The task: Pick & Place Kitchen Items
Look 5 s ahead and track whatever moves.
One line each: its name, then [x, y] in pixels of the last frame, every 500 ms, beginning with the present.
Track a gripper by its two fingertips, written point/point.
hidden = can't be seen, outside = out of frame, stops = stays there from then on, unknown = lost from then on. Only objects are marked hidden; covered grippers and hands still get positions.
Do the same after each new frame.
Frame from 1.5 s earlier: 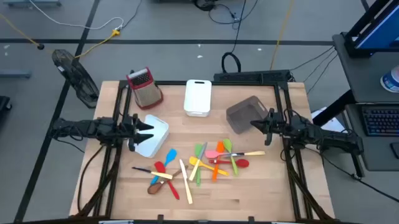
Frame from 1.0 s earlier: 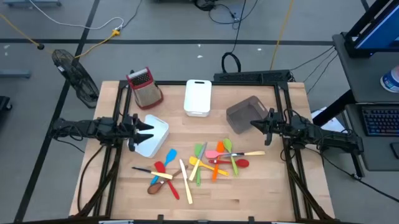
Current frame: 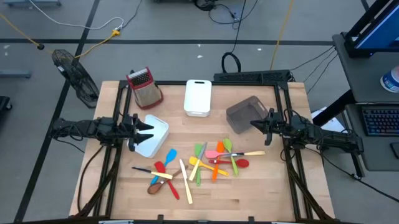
robot's right gripper: [250, 123]/[250, 123] [250, 123]/[250, 123] [250, 123]/[251, 123] [251, 123]/[251, 123] [251, 123]/[251, 123] [250, 123]/[250, 123] [246, 126]/[246, 125] [250, 142]/[250, 141] [253, 153]/[252, 153] [254, 158]/[251, 151] [254, 159]/[252, 151]

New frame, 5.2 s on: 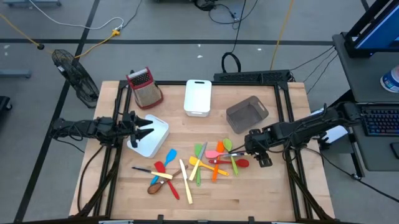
cream-handled knife: [244, 154] [244, 154] [244, 154] [245, 152] [245, 149] [239, 140] [233, 131] [230, 123] [237, 121] [244, 118] [250, 117]
robot's right gripper: [254, 159]/[252, 151] [253, 156]/[252, 149] [256, 158]/[256, 151] [257, 157]/[256, 155] [255, 157]/[255, 154] [241, 162]/[241, 159] [225, 143]/[226, 142] [224, 132]/[225, 134] [228, 132]/[229, 134] [233, 126]/[234, 128] [239, 125]/[240, 128]

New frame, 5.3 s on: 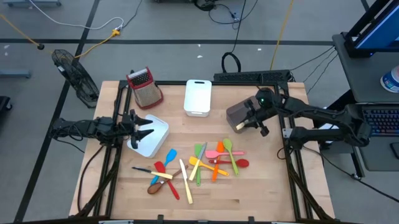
robot's left gripper: [154, 122]/[154, 131] [154, 122]/[154, 131] [154, 122]/[154, 131] [154, 122]/[154, 131] [154, 123]/[154, 130] [153, 123]/[151, 129] [153, 130]/[149, 135] [166, 131]/[165, 137] [175, 154]/[179, 158] [181, 168]/[185, 171] [167, 172]/[175, 171]
robot's right gripper: [240, 123]/[242, 126] [239, 124]/[240, 127] [238, 122]/[241, 128] [235, 119]/[237, 124] [235, 125]/[236, 129] [234, 129]/[235, 130] [235, 126]/[235, 126] [241, 125]/[241, 125] [243, 127]/[243, 127] [244, 130]/[244, 130] [244, 132]/[244, 132]

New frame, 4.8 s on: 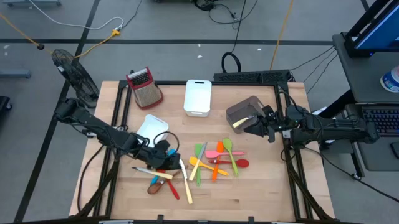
robot's left gripper: [174, 170]/[181, 169] [160, 172]/[168, 172] [160, 168]/[163, 177] [158, 171]/[159, 181] [157, 168]/[157, 178] [155, 166]/[154, 176] [155, 167]/[154, 177] [155, 167]/[153, 176] [156, 169]/[154, 175] [157, 175]/[157, 176] [157, 174]/[157, 175]

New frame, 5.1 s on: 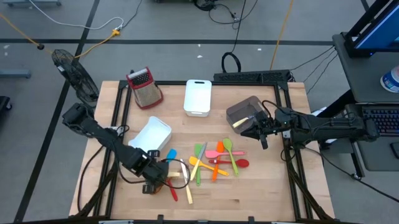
cream-handled knife: [160, 175] [173, 169] [200, 145] [210, 136] [211, 137] [214, 148] [214, 154] [212, 158] [211, 163] [212, 164] [214, 165]
robot's left gripper: [160, 175]/[160, 176] [181, 166]/[181, 167] [204, 146]/[205, 147] [213, 136]/[214, 136] [214, 137]/[214, 137] [215, 148]/[216, 147] [218, 152]/[218, 152] [211, 153]/[212, 153] [213, 162]/[214, 162] [218, 163]/[218, 163] [218, 162]/[218, 162]
robot's right gripper: [241, 135]/[241, 134] [240, 131]/[240, 131] [241, 136]/[241, 136] [241, 135]/[241, 135] [236, 119]/[236, 118] [229, 132]/[230, 124] [224, 142]/[225, 133] [220, 145]/[219, 136] [217, 147]/[215, 140] [217, 148]/[215, 141] [217, 150]/[214, 146]

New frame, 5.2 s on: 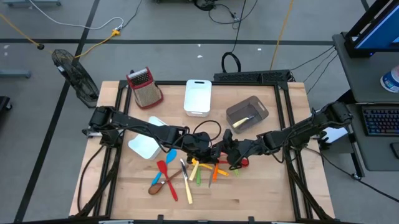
cream-handled knife: [214, 166] [214, 162] [216, 161] [219, 160] [224, 155] [234, 145] [238, 138] [244, 136] [251, 119] [251, 119] [254, 116]
robot's left gripper: [218, 162]/[218, 162] [218, 161]/[218, 161] [217, 157]/[221, 157] [215, 149]/[222, 149] [205, 139]/[213, 141] [199, 125]/[206, 129] [197, 116]/[204, 123] [196, 114]/[202, 122] [199, 113]/[203, 122] [198, 109]/[202, 118] [202, 107]/[205, 116]
robot's right gripper: [216, 149]/[215, 146] [216, 149]/[215, 147] [217, 148]/[217, 147] [221, 148]/[220, 146] [232, 144]/[231, 143] [240, 148]/[240, 146] [245, 155]/[245, 154] [246, 152]/[247, 152] [243, 131]/[244, 133] [237, 122]/[238, 124] [238, 115]/[239, 119]

